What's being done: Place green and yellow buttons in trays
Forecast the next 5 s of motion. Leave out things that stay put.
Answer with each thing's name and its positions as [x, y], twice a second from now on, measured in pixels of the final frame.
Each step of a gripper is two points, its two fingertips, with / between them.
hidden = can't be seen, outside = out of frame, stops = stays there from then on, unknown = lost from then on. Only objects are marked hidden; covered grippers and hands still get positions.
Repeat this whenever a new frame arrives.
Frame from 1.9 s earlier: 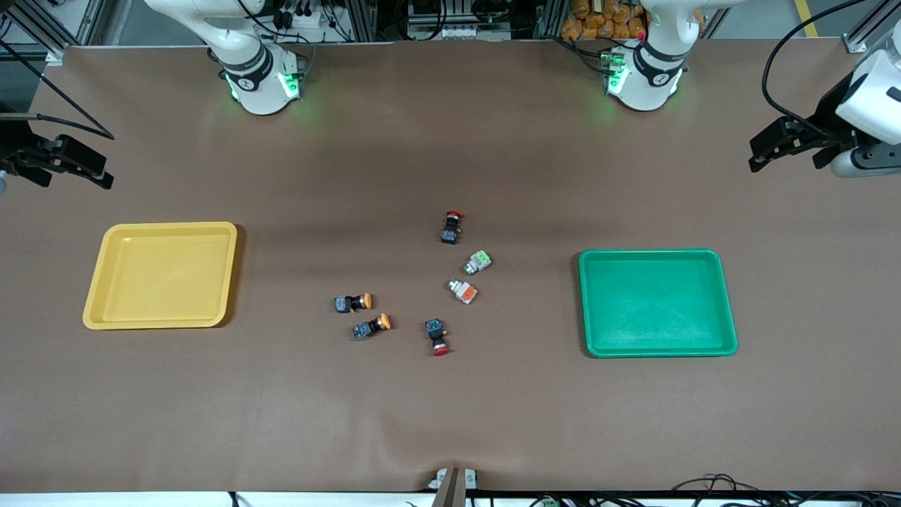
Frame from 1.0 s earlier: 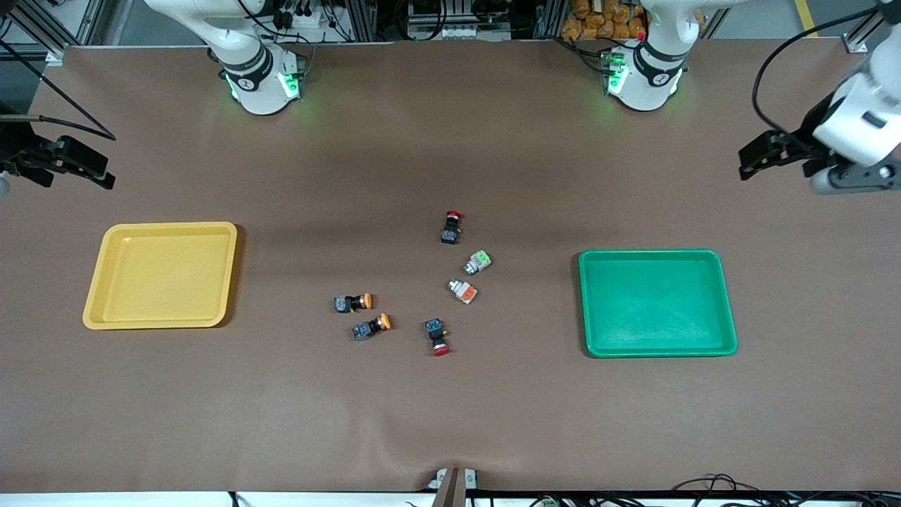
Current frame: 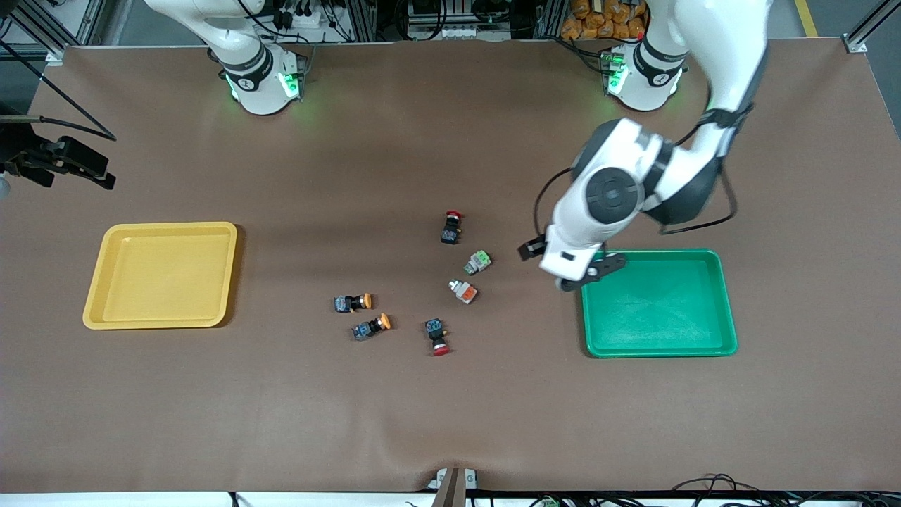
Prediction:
white button with green end: [477, 262] [477, 262] hidden hidden hidden hidden hidden hidden hidden hidden [660, 308]
robot's left gripper: [530, 254]/[568, 237] [479, 269]/[512, 249] [467, 278]/[498, 257] [463, 279]/[492, 257] [463, 272]/[492, 252] [464, 272]/[490, 253] [483, 276]/[503, 261] [584, 295]/[608, 279] [645, 308]/[669, 295] [649, 317]/[683, 298] [547, 322]/[576, 298]
robot's right gripper: [55, 182]/[111, 184] [54, 182]/[110, 184] [57, 183]/[113, 184] [57, 183]/[112, 185] [58, 188]/[113, 189] [93, 220]/[143, 222] [102, 242]/[151, 244] [156, 258]/[194, 275] [262, 294]/[288, 323] [299, 297]/[319, 329] [327, 298]/[345, 330]

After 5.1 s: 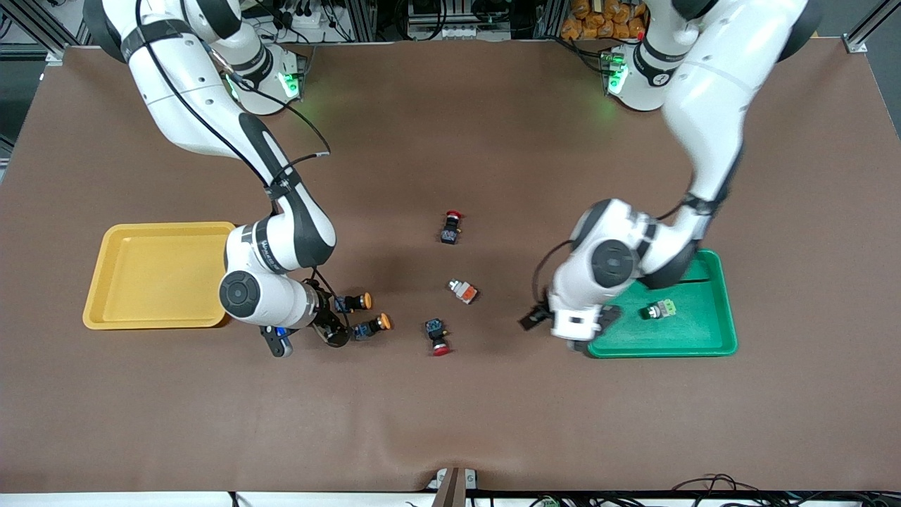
white button with orange end: [462, 290] [462, 290] [478, 297] [494, 304] [524, 309] [600, 300] [628, 295] stops
yellow-capped black button: [353, 303] [353, 303] [316, 300] [277, 298] [231, 294] [161, 283] [136, 277] [142, 278] [143, 278] [143, 279] hidden
robot's left gripper: [527, 322]/[556, 298] [470, 311]/[495, 285] [451, 304]/[473, 280] [460, 306]/[470, 295] [533, 318]/[545, 305] [607, 300]/[622, 290] [627, 302]/[646, 291] [691, 306]/[733, 290] [771, 286]/[824, 267] [816, 242]/[869, 229] [787, 209]/[843, 201]
robot's right gripper: [329, 297]/[347, 329] [335, 292]/[351, 321] [352, 296]/[360, 309] [315, 290]/[325, 303] [221, 290]/[236, 298] [150, 274]/[164, 278] [134, 275]/[147, 275] [137, 273]/[155, 272] [132, 271]/[162, 273] [155, 272]/[187, 280] [201, 275]/[234, 291]

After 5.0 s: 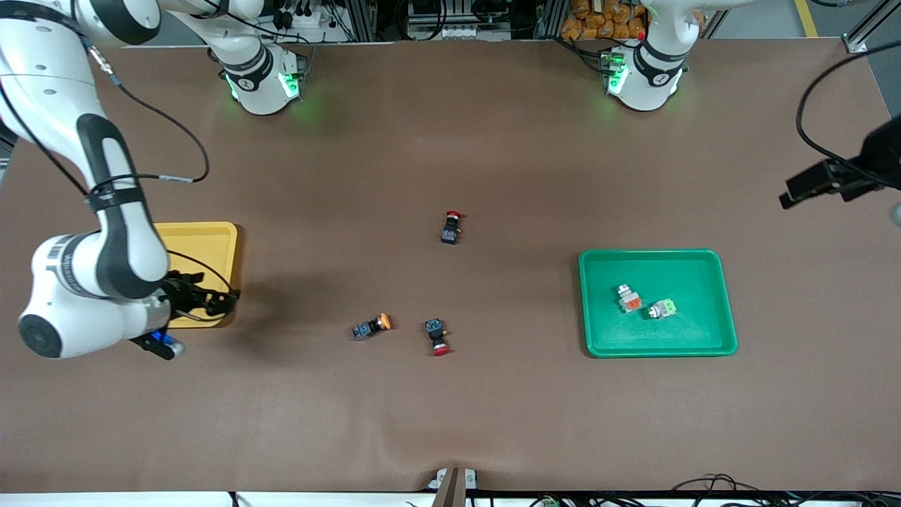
yellow-capped black button: [372, 327] [372, 327] [372, 327] [371, 326] [370, 324] [343, 316] [296, 302] [255, 290] [224, 281] [194, 272] [180, 268]
robot's left gripper: [786, 208]/[841, 199] [749, 182]/[806, 178] [746, 185]/[801, 181] stops
robot's right gripper: [203, 276]/[236, 292] [269, 286]/[300, 310] [329, 300]/[357, 325] [355, 315]/[378, 341] [357, 328]/[370, 345] [352, 325]/[360, 335] [297, 314]/[307, 323] [227, 300]/[239, 307] [181, 282]/[192, 286] [177, 277]/[188, 280] [172, 278]/[185, 281]

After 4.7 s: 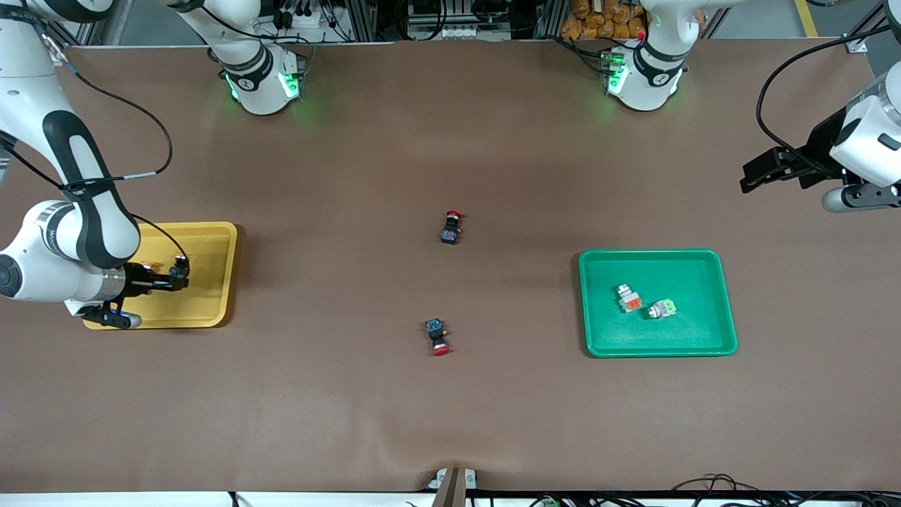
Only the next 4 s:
robot's left gripper: [744, 190]/[798, 185] [744, 190]/[798, 185] [743, 190]/[797, 185] [744, 192]/[798, 186] [745, 190]/[800, 185] [743, 189]/[798, 185] [741, 182]/[795, 178] [751, 170]/[807, 165] [764, 169]/[823, 162]
robot's right gripper: [175, 280]/[186, 282] [168, 278]/[190, 282] [150, 296]/[182, 299] [122, 317]/[160, 319] [109, 300]/[153, 305] [83, 255]/[136, 256] [51, 192]/[112, 193] [84, 184]/[141, 187] [79, 185]/[134, 188]

